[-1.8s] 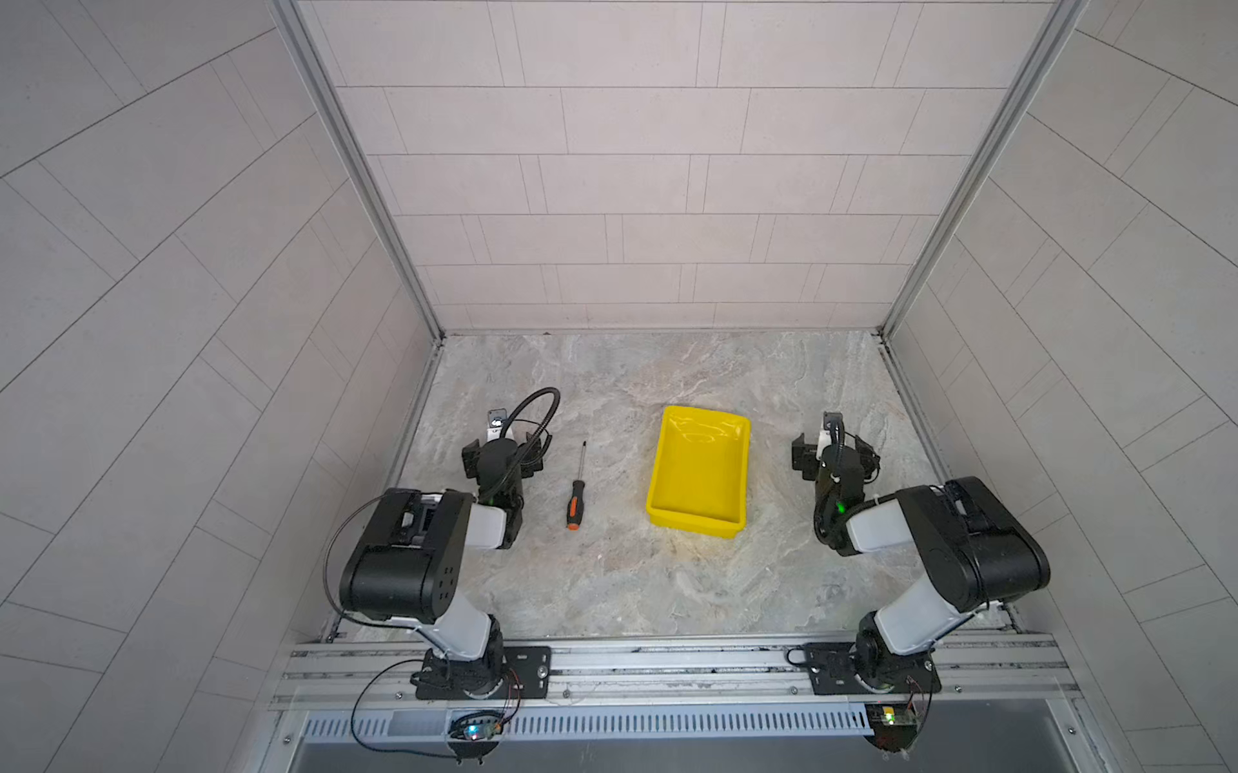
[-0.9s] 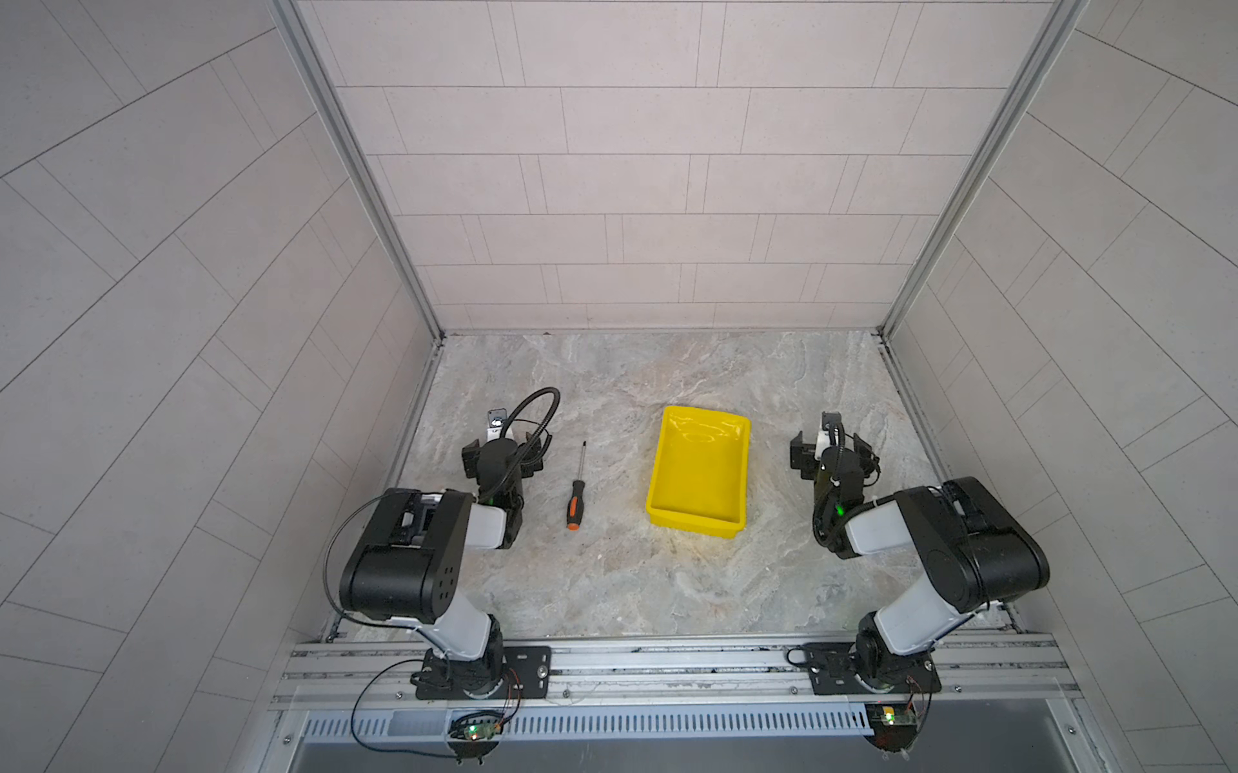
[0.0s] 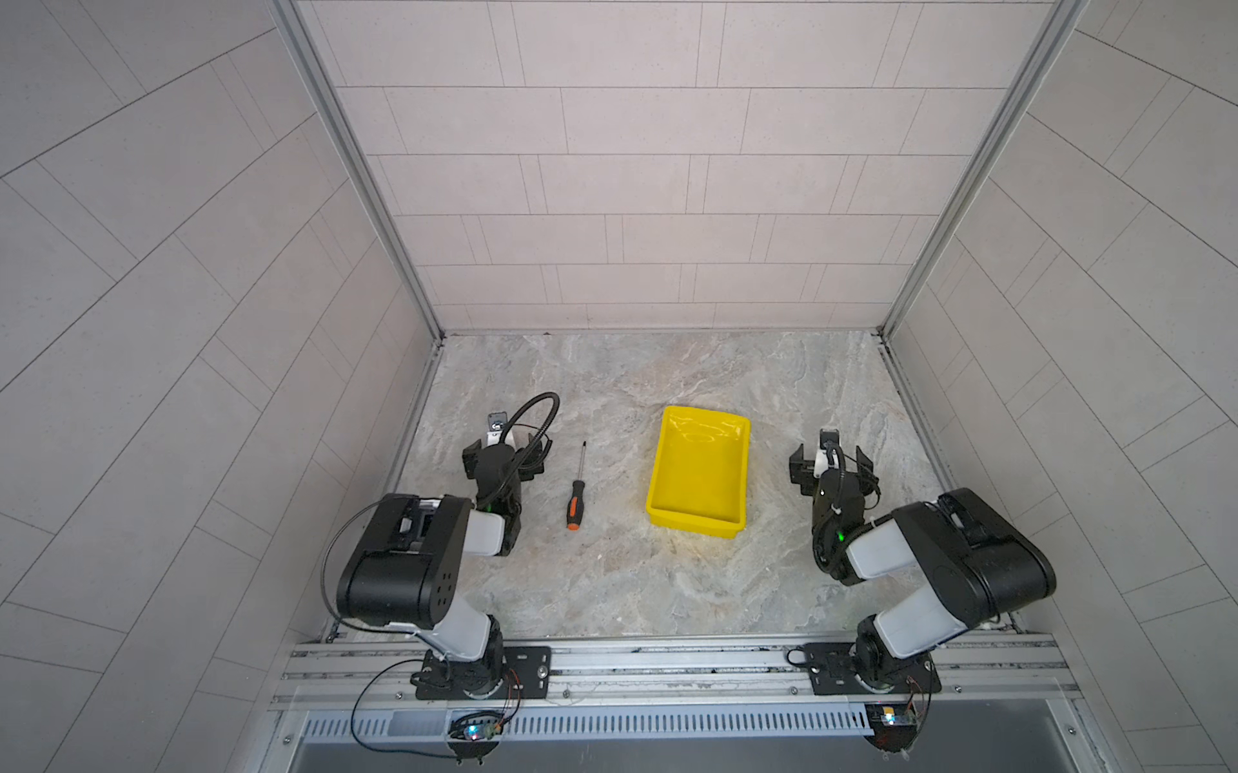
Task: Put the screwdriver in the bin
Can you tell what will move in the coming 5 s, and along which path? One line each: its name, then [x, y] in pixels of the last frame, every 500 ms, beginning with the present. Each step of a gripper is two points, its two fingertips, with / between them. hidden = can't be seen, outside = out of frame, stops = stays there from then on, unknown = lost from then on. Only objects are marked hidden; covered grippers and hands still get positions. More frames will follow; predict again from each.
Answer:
screwdriver with black and orange handle: [578, 489] [578, 489] [578, 489] [578, 489] [578, 489] [578, 489] [578, 489] hidden hidden hidden [607, 444]
left gripper: [480, 443]/[545, 437] [488, 452]/[550, 449] [496, 460]/[554, 459] [493, 467]/[549, 472] [485, 476]/[540, 486] [507, 485]/[557, 496] [544, 494]/[586, 503] [558, 499]/[584, 505] [572, 499]/[585, 502] [586, 480]/[600, 483] [609, 467]/[622, 470]
right gripper: [799, 446]/[859, 448] [800, 469]/[856, 470] [801, 486]/[854, 486] [804, 492]/[858, 492] [809, 497]/[863, 497] stops

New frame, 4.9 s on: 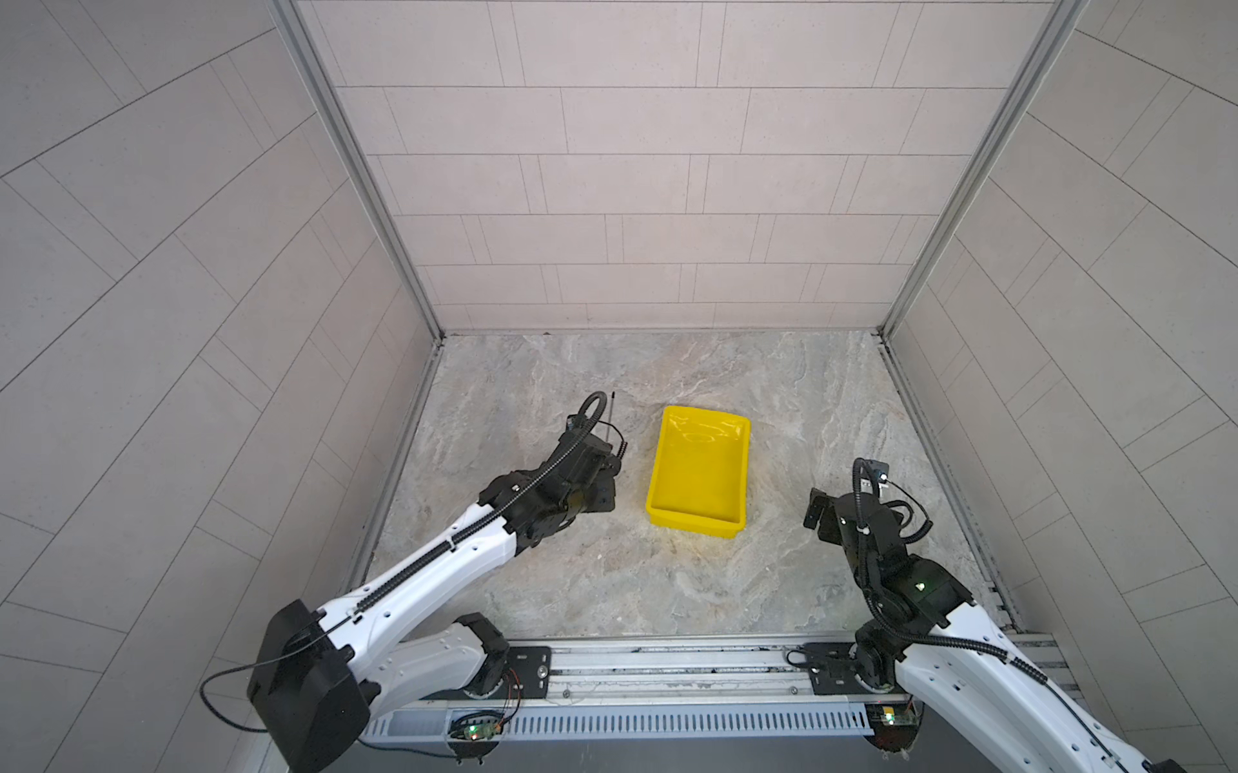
screwdriver with black and orange handle: [607, 444] hidden hidden hidden [698, 478] hidden [694, 487] stops
left gripper: [598, 466]/[611, 468] [653, 474]/[667, 479] [687, 481]/[701, 487] [689, 485]/[703, 490] [688, 488]/[708, 495] [680, 478]/[728, 490] [594, 455]/[646, 464] [543, 478]/[599, 481] [505, 512]/[567, 510] stops
right gripper: [812, 493]/[869, 495] [814, 493]/[870, 496] [814, 493]/[870, 497] [813, 494]/[868, 497] [812, 495]/[867, 497] [812, 495]/[867, 497] [812, 493]/[868, 497] [811, 495]/[866, 497] [809, 497]/[863, 497] [825, 424]/[890, 432] [801, 443]/[861, 443]

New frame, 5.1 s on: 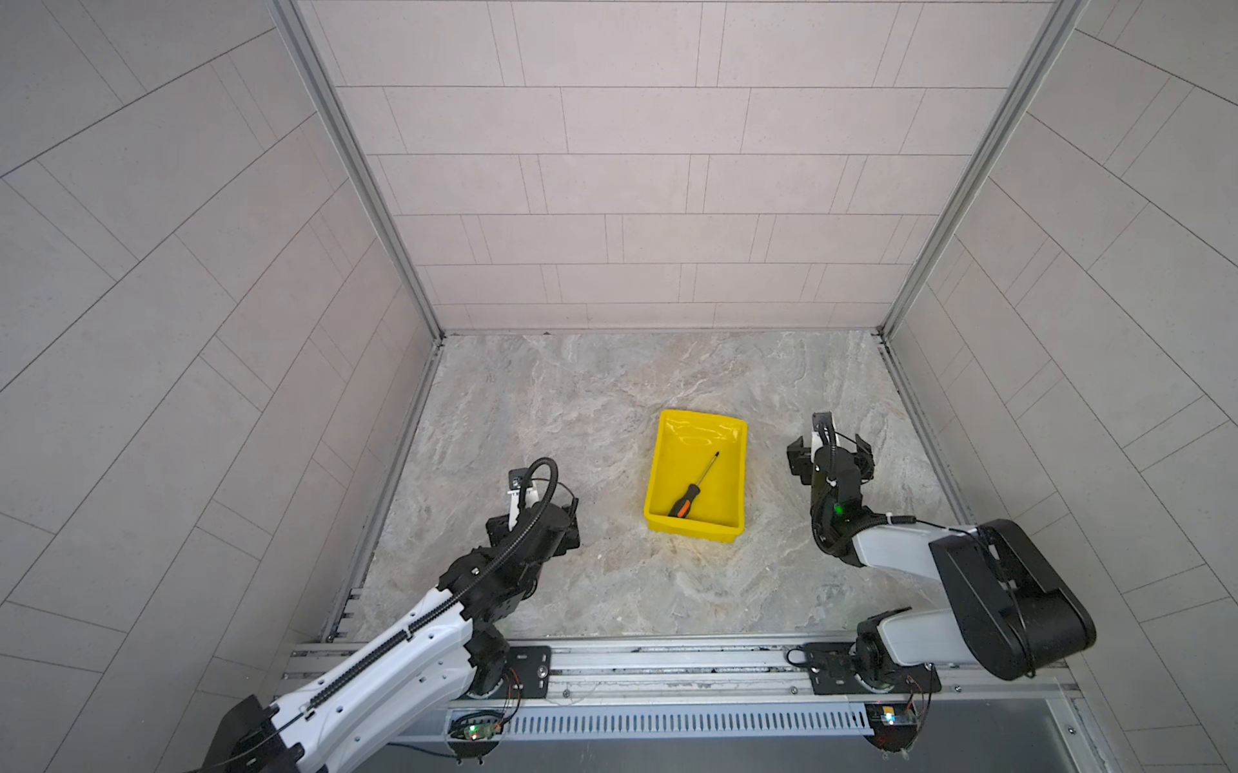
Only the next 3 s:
left gripper: [507, 514]/[571, 510] [509, 510]/[575, 504] [516, 464]/[586, 460] [506, 453]/[574, 455] [495, 443]/[561, 450] [478, 444]/[545, 435] [482, 439]/[549, 433]

